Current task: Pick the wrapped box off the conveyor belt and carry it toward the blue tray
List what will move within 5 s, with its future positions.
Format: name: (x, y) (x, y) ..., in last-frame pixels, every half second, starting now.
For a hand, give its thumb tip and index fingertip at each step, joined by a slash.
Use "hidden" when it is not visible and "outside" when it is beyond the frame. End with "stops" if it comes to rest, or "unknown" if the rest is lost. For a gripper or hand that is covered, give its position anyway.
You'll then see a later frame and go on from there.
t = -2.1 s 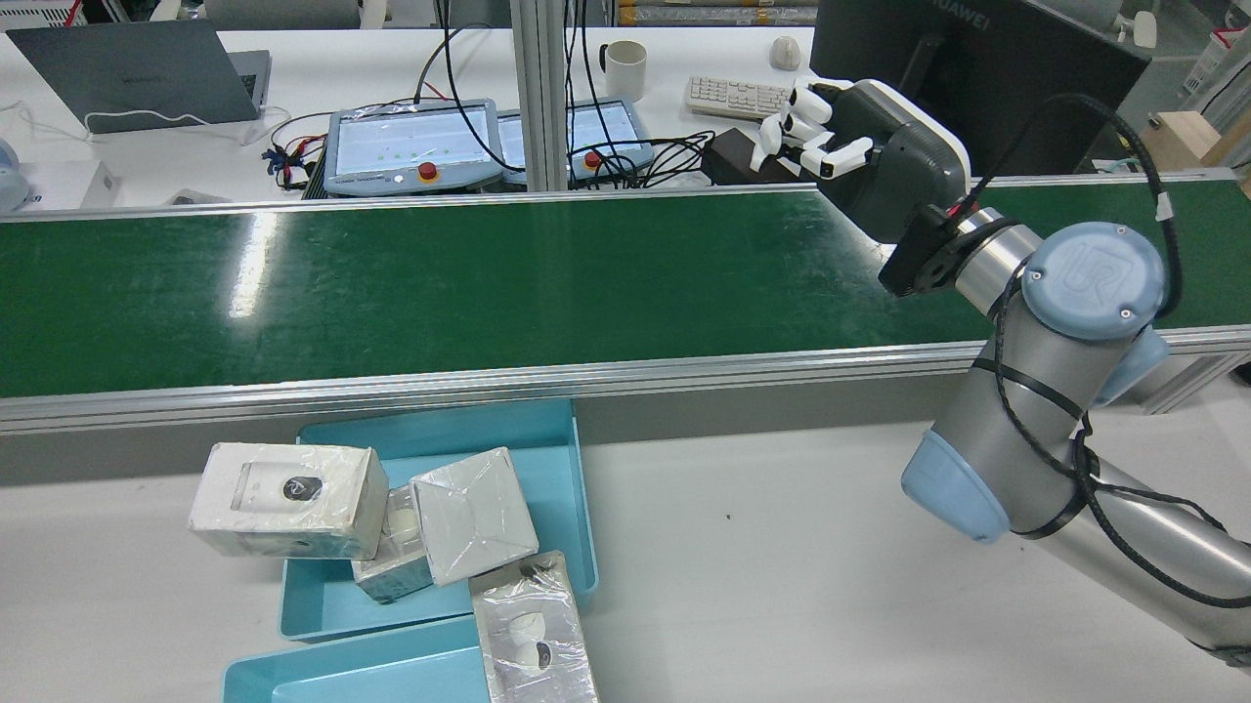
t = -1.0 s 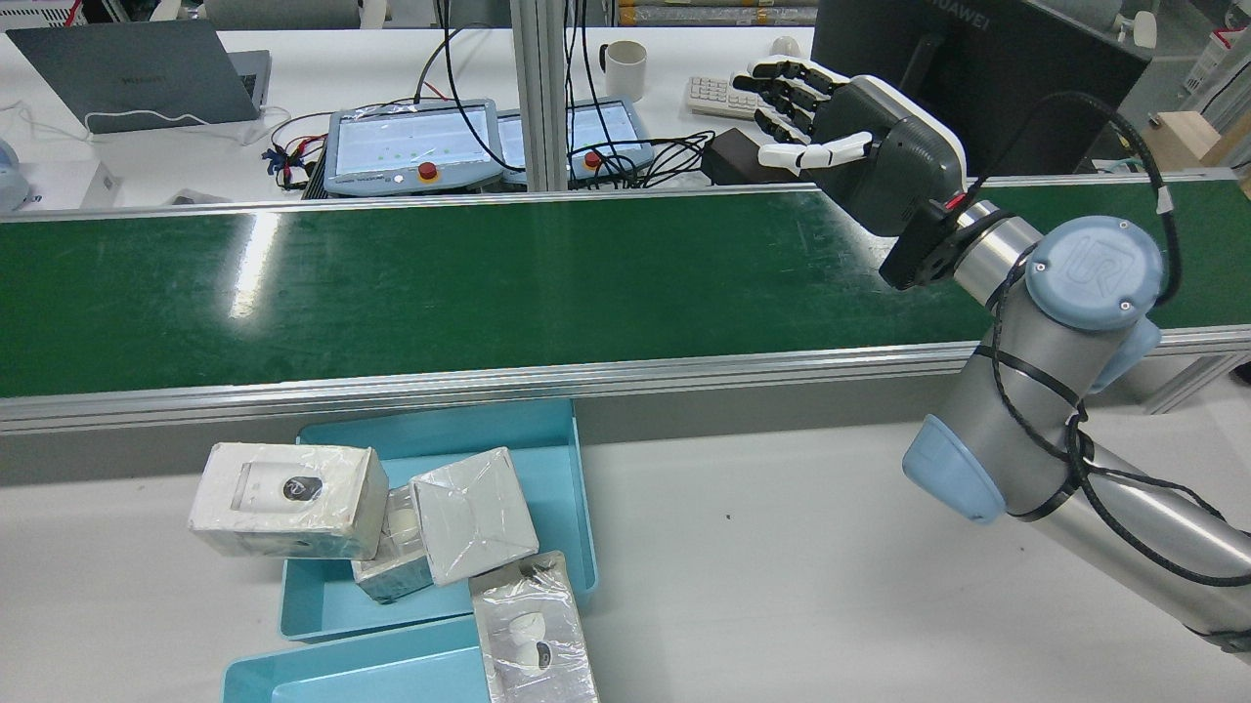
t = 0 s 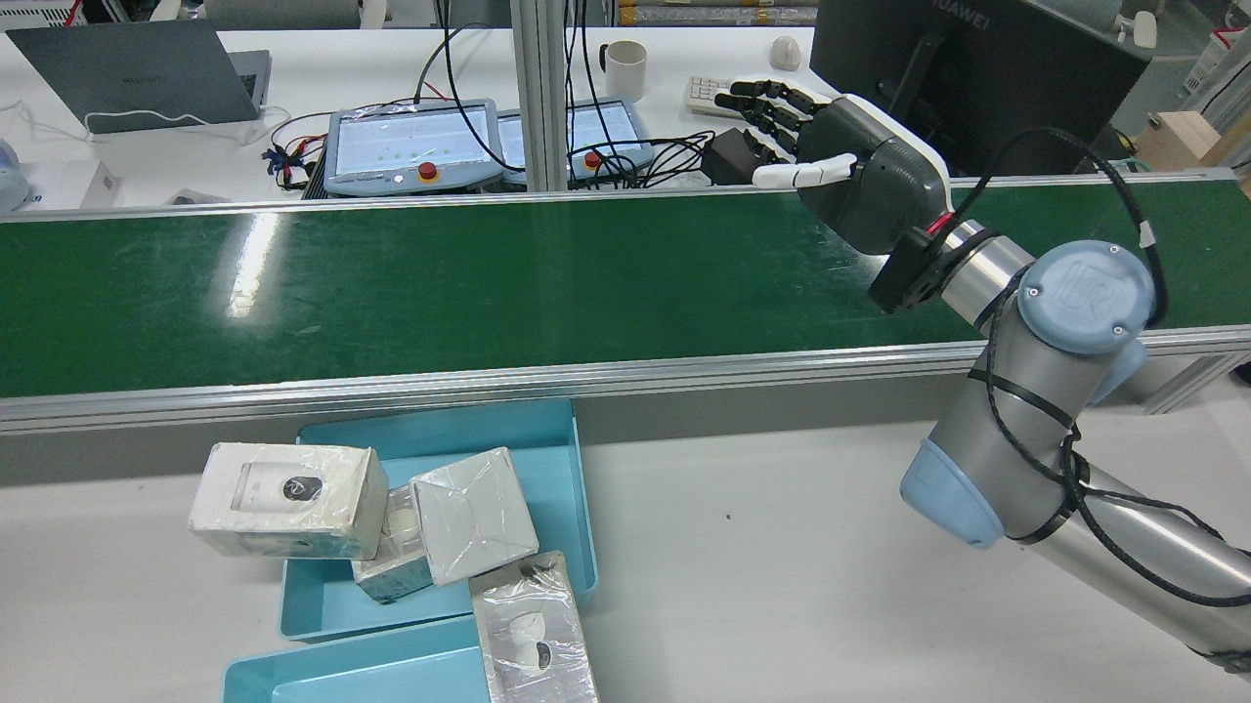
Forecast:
white wrapped box: hidden hidden hidden hidden hidden hidden (6, 289) (13, 287) (22, 280) (38, 262) (58, 253)
white wrapped box: (475, 516) (475, 516) (475, 516) (475, 516) (474, 514) (458, 481) (432, 430) stops
white wrapped box: (534, 639) (534, 639) (534, 639) (534, 639) (534, 638) (526, 615) (450, 572) (433, 577) (415, 580) (391, 577) (364, 570)
metal reacher claw tool: hidden hidden hidden hidden (440, 690) (486, 672) (297, 664) (199, 603) (181, 587) (267, 605) (145, 490)
five-fingered robot hand: (753, 176)/(719, 96) (762, 192)/(725, 106) (764, 212)/(727, 113) (765, 202)/(726, 115) (766, 203)/(727, 119) (766, 203)/(727, 119) (766, 203)/(727, 121) (766, 204)/(727, 122) (765, 207)/(726, 125) (756, 214)/(719, 132) (747, 220)/(708, 139)

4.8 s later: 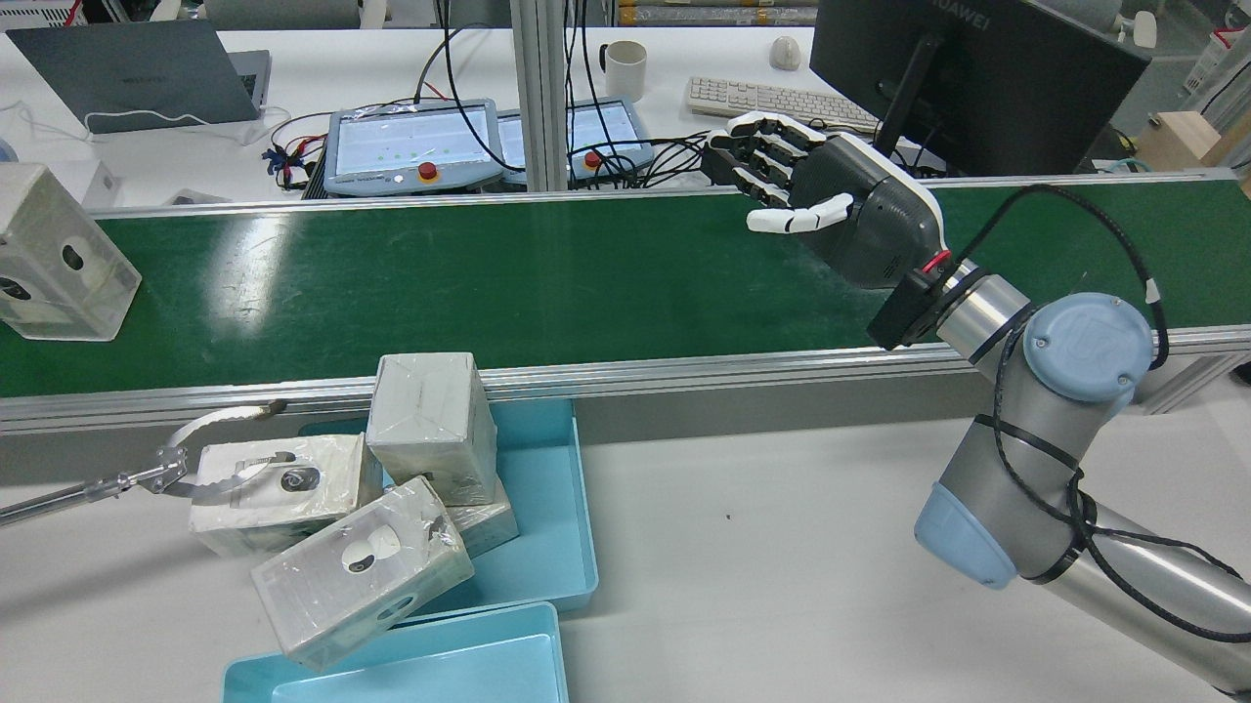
white wrapped box: (55, 254) (66, 251) (89, 248) (118, 248) (141, 246) (184, 245) (216, 244) (258, 242) (286, 240) (314, 239) (345, 237)
white wrapped box: (285, 496) (257, 520) (280, 506) (322, 487) (328, 484) (264, 490) (70, 521) hidden hidden hidden hidden
white wrapped box: (432, 430) (432, 430) (432, 430) (452, 430) (455, 430) (432, 434) (285, 481) hidden hidden hidden hidden
white wrapped box: (364, 570) (364, 570) (364, 570) (364, 570) (364, 570) (319, 588) (129, 623) hidden hidden hidden hidden
white wrapped box: (432, 531) (432, 531) (432, 531) (432, 531) (432, 531) (375, 535) (187, 558) hidden hidden hidden hidden
blue tray: (438, 519) (438, 519) (438, 519) (438, 519) (438, 519) (368, 524) (178, 556) hidden hidden hidden hidden
blue tray: (397, 668) (397, 668) (397, 668) (397, 668) (397, 668) (398, 671) (399, 672) (399, 672) (399, 672) (400, 669) (413, 602)
metal reacher claw tool: (156, 475) (120, 527) (175, 516) (166, 487) (121, 560) (94, 600) hidden hidden hidden hidden hidden
five-fingered robot hand: (747, 221)/(708, 139) (747, 219)/(708, 139) (745, 219)/(706, 139) (745, 220)/(706, 142) (743, 219)/(704, 141) (744, 203)/(715, 139) (737, 188)/(716, 124) (716, 179)/(693, 116) (707, 192)/(681, 124) (706, 202)/(677, 135) (704, 206)/(675, 142)

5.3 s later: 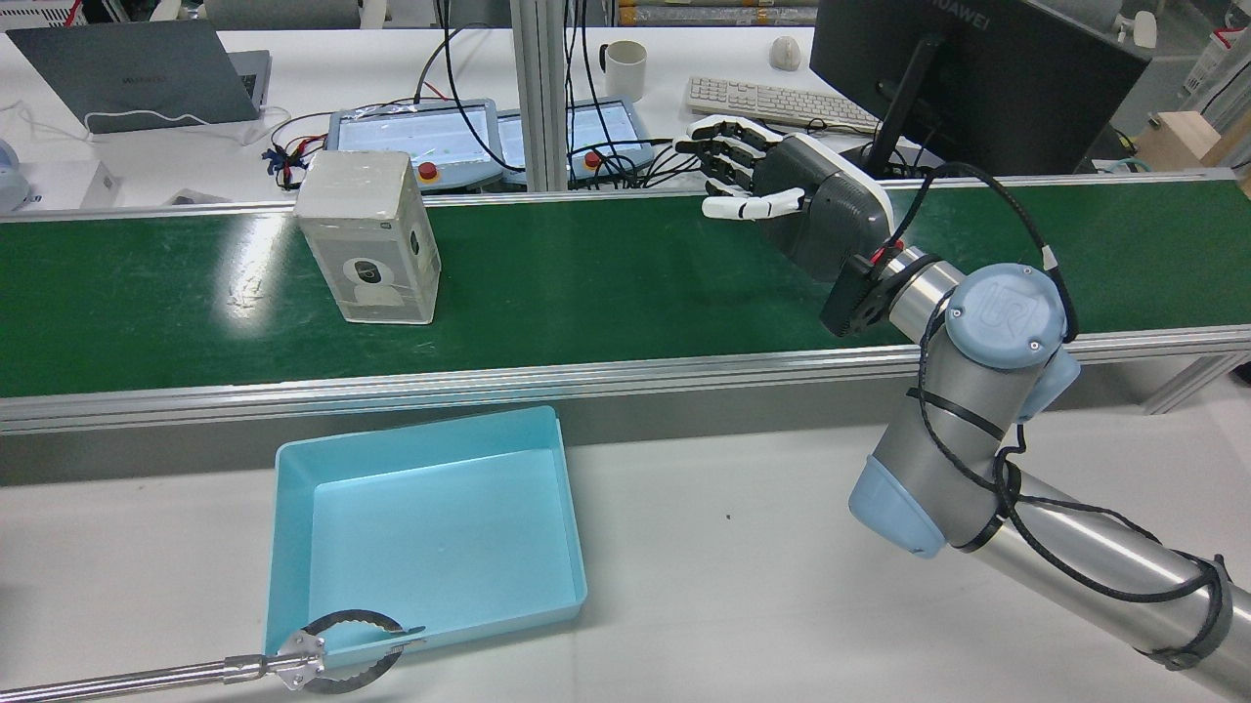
white wrapped box: (368, 236) (411, 234) (437, 234) (471, 232) (501, 230) (532, 230) (562, 228) (580, 228) (609, 227) (659, 225) (679, 225)
five-fingered robot hand: (702, 207)/(674, 145) (700, 209)/(672, 146) (700, 211)/(670, 148) (700, 215)/(670, 151) (698, 222)/(670, 158) (694, 234)/(667, 169) (691, 241)/(664, 177) stops

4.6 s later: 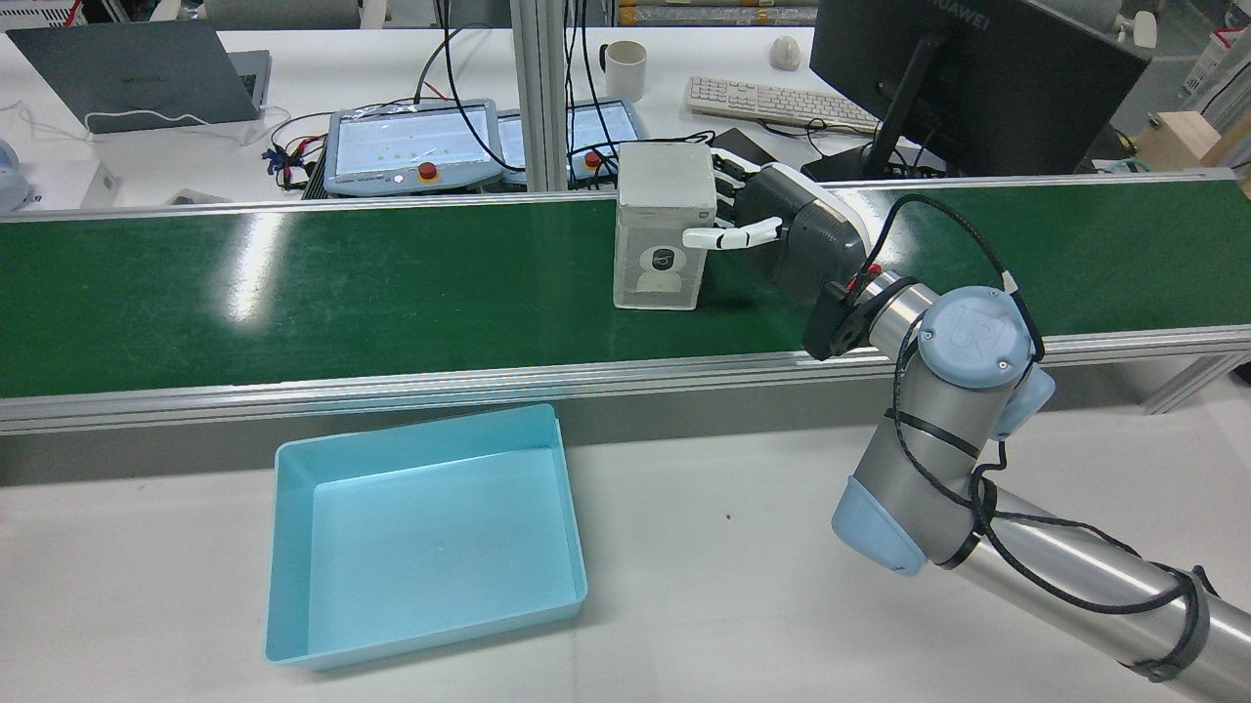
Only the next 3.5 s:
white wrapped box: (665, 225) (680, 225) (697, 227) (668, 232) (570, 321) (457, 442) (419, 524) (448, 529)
blue tray: hidden hidden hidden hidden hidden (289, 684) (315, 675) (348, 668)
metal reacher claw tool: hidden hidden hidden hidden hidden hidden (431, 684) (455, 674)
five-fingered robot hand: (682, 238)/(661, 176) (682, 238)/(663, 174) (688, 252)/(676, 171) (666, 238)/(661, 138) (560, 335)/(568, 217) (436, 444)/(434, 311) (375, 479)/(350, 328) (383, 459)/(358, 295)

